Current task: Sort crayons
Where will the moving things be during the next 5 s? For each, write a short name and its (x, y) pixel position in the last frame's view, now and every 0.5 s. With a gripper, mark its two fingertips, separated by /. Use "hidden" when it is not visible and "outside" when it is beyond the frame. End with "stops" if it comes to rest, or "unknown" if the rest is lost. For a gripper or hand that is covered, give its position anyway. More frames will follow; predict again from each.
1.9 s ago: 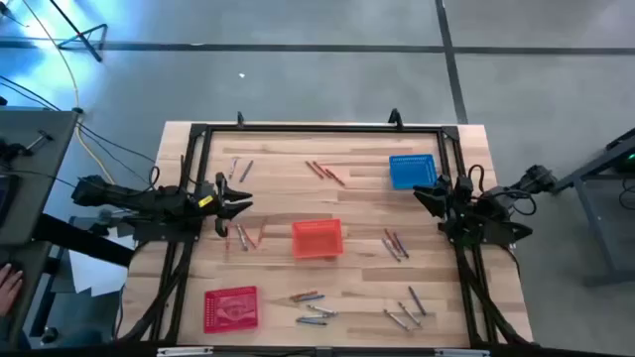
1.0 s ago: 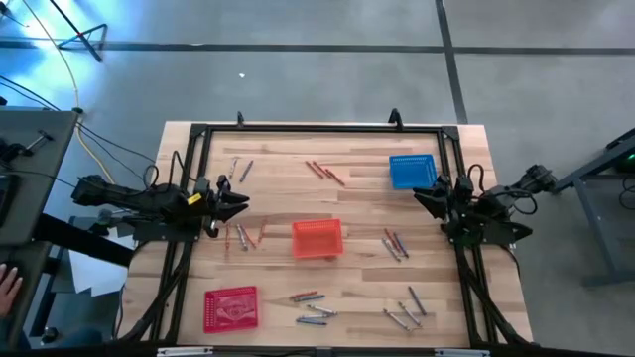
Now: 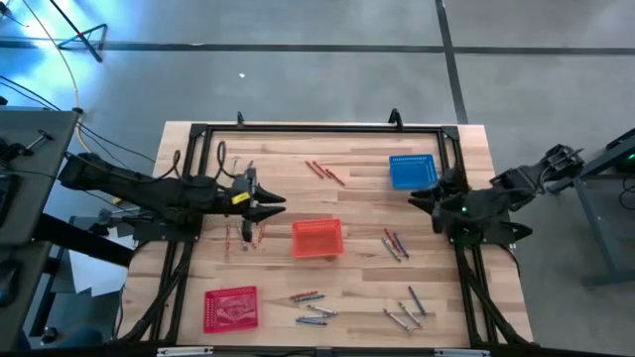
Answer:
robot's left gripper: (287, 201)/(287, 208) (293, 206)/(293, 213) (281, 215)/(282, 222) (277, 224)/(278, 231) (274, 226)/(275, 234) stops
robot's right gripper: (408, 202)/(410, 196) (409, 223)/(414, 219) (408, 232)/(413, 228) (406, 236)/(412, 233) (397, 238)/(403, 234) (400, 241)/(406, 237) (400, 242)/(405, 238) (396, 243)/(401, 239) stops

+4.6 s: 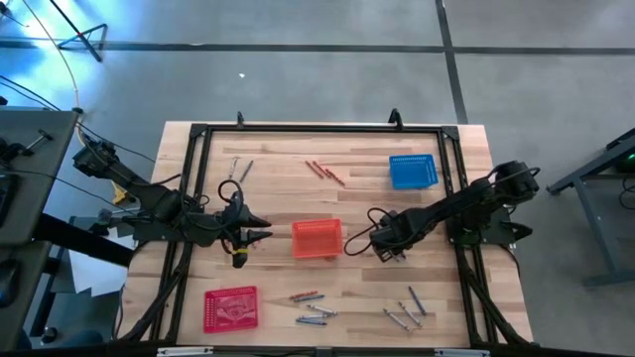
dark purple crayon: (400, 247) (401, 245) (402, 244) (392, 236) (365, 219) (342, 207) (336, 212) (333, 218) (331, 221) stops
robot's left gripper: (272, 226)/(273, 233) (272, 226)/(273, 233) (272, 226)/(273, 233) (273, 220)/(275, 227) (302, 215)/(304, 223) (321, 213)/(324, 221) (326, 209)/(328, 217) (330, 215)/(331, 223) stops
robot's right gripper: (396, 247)/(402, 243) (397, 247)/(402, 244) (401, 246)/(401, 246) (397, 231)/(397, 231) (349, 211)/(349, 211) (341, 205)/(341, 204) (334, 210)/(334, 210) (332, 218)/(332, 218) stops

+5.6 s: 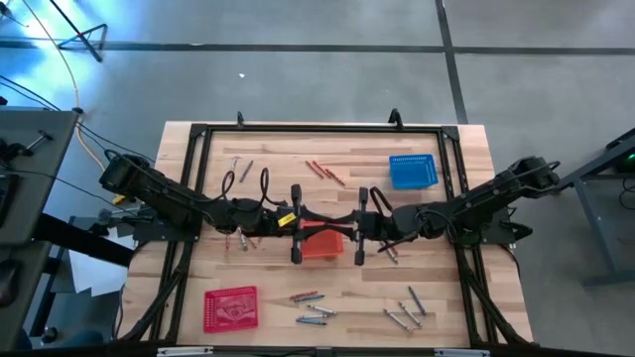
dark purple crayon: (325, 223) (325, 223) (327, 223) (314, 229) (288, 242) hidden (235, 315) (239, 323) stops
robot's left gripper: (334, 222)/(334, 225) (334, 223)/(334, 224) (334, 222)/(334, 222) (325, 207)/(325, 208) (281, 260)/(281, 260) (230, 295)/(230, 295) (228, 296)/(231, 298) (251, 287)/(254, 290) (284, 229)/(286, 234) (288, 224)/(289, 229) (287, 224)/(289, 230)
robot's right gripper: (325, 223)/(325, 223) (325, 224)/(325, 223) (325, 227)/(326, 221) (330, 228)/(331, 216) (336, 221)/(339, 210) (336, 215)/(339, 204) (338, 216)/(340, 205) (344, 216)/(347, 206) (387, 225)/(394, 220) (388, 240)/(396, 236) (391, 247)/(398, 242)

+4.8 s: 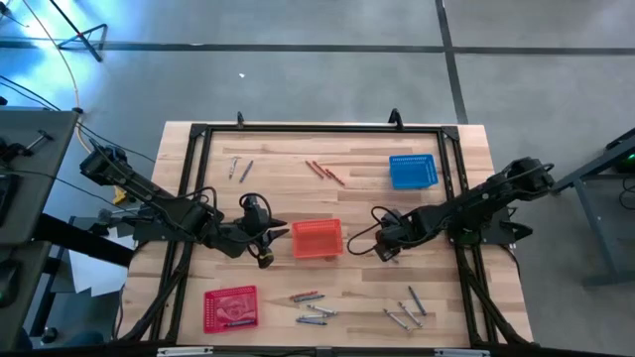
red crayon: hidden hidden hidden hidden hidden (343, 225) (332, 229) (330, 228) stops
robot's left gripper: (287, 224)/(289, 229) (287, 224)/(289, 230) (287, 224)/(289, 230) (287, 225)/(289, 230) (290, 223)/(292, 229) (313, 227)/(314, 233) (322, 221)/(323, 228) (323, 221)/(324, 228) (324, 220)/(325, 231) stops
robot's right gripper: (390, 246)/(398, 241) (392, 247)/(399, 242) (394, 243)/(395, 242) (391, 236)/(391, 236) (368, 221)/(369, 221) (346, 225)/(346, 224) (333, 231)/(333, 231) (332, 231)/(332, 231) (329, 230)/(329, 229) (324, 229)/(325, 228) (324, 229)/(324, 229)

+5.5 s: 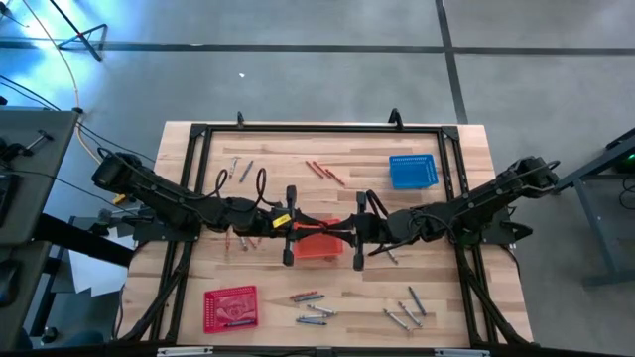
red crayon: (324, 228) (324, 227) (324, 227) (320, 229) (321, 237) (323, 242) stops
robot's right gripper: (324, 229)/(324, 229) (324, 230)/(324, 225) (326, 237)/(327, 223) (343, 235)/(346, 222) (346, 233)/(350, 221) (371, 232)/(378, 224) (385, 247)/(393, 242) (387, 255)/(393, 251) (389, 254)/(394, 250) (391, 252)/(392, 251) (385, 228)/(385, 228)

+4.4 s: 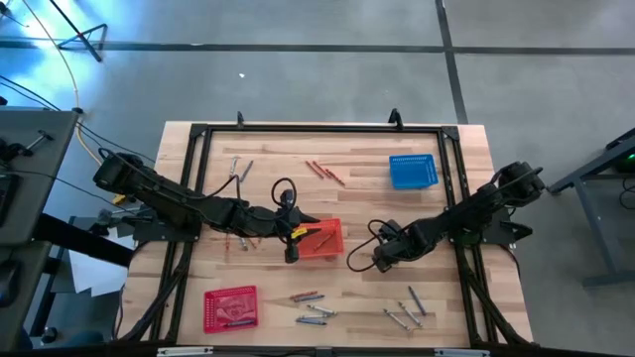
robot's left gripper: (320, 222)/(321, 229) (320, 222)/(321, 229) (319, 222)/(320, 229) (319, 216)/(320, 223) (319, 207)/(320, 214) (319, 207)/(321, 213) (319, 207)/(320, 213) (319, 206)/(320, 212) (319, 208)/(320, 214) (318, 211)/(319, 218) (315, 215)/(316, 222)
robot's right gripper: (391, 252)/(392, 251) (385, 239)/(385, 239) (396, 177)/(396, 177) (412, 160)/(412, 160) (412, 168)/(412, 168) (408, 169)/(414, 166) (384, 173)/(390, 169) (392, 253)/(398, 249) (410, 307)/(417, 304) (415, 308)/(423, 305) (416, 303)/(424, 299)

